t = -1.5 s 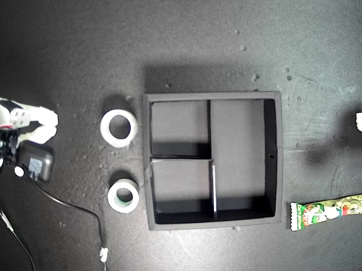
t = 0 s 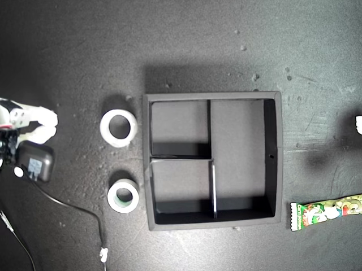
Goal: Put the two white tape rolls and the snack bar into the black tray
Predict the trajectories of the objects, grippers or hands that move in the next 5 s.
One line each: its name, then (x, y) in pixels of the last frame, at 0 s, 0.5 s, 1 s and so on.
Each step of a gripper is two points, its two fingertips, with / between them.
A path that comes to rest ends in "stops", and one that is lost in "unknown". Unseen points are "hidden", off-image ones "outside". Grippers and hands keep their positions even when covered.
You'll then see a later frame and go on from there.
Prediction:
white tape roll: (119, 128) (119, 128) (119, 128) (119, 128) (119, 128) (138, 126) (170, 122) (187, 122) (182, 127) (179, 129) (179, 129)
white tape roll: (123, 196) (123, 196) (123, 196) (123, 196) (123, 196) (123, 196) (123, 196) (123, 196) (123, 196) (121, 195) (117, 191)
green snack bar: (345, 207) (345, 207) (345, 207) (345, 207) (345, 207) (345, 207) (345, 207) (345, 207) (345, 207) (345, 210) (345, 219)
left gripper: (57, 120)/(55, 130) (56, 120)/(55, 130) (85, 137)/(83, 145) (102, 133)/(97, 139) (120, 130)/(110, 133) (146, 127)/(135, 130) (178, 124)/(167, 128) (181, 126)/(170, 134) (143, 134)/(127, 152) (119, 150)/(103, 170) (118, 177)/(107, 189)
right gripper: (357, 121)/(358, 129) (357, 121)/(358, 129) (344, 123)/(345, 129) (343, 130)/(344, 137) (342, 137)/(343, 144) outside outside outside outside (335, 209)/(346, 244) (339, 211)/(346, 232)

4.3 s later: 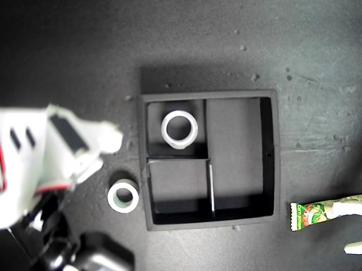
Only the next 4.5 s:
white tape roll: (123, 196) (119, 192) (114, 190) (117, 190) (136, 182) (154, 189) (173, 196) (177, 197) stops
green snack bar: (345, 207) (345, 215) (344, 220) (338, 208) (334, 181) (309, 164) (284, 146) (268, 144) (253, 146) (239, 148)
left gripper: (119, 139)/(101, 163) (118, 166)/(105, 181) (117, 188)/(108, 197) (119, 190)/(110, 197) (139, 181)/(128, 188) (166, 185)/(149, 191) (193, 189)/(171, 195) (162, 172)/(144, 179) (116, 149)/(106, 158) (70, 126)/(68, 137)
right gripper: (334, 208)/(346, 249) (337, 211)/(346, 237) (338, 210)/(343, 225) (328, 196)/(330, 212) (328, 172)/(325, 187) (302, 160)/(302, 172) (276, 149)/(279, 157) (292, 141)/(295, 149) (318, 134)/(320, 143) (345, 128)/(344, 137)

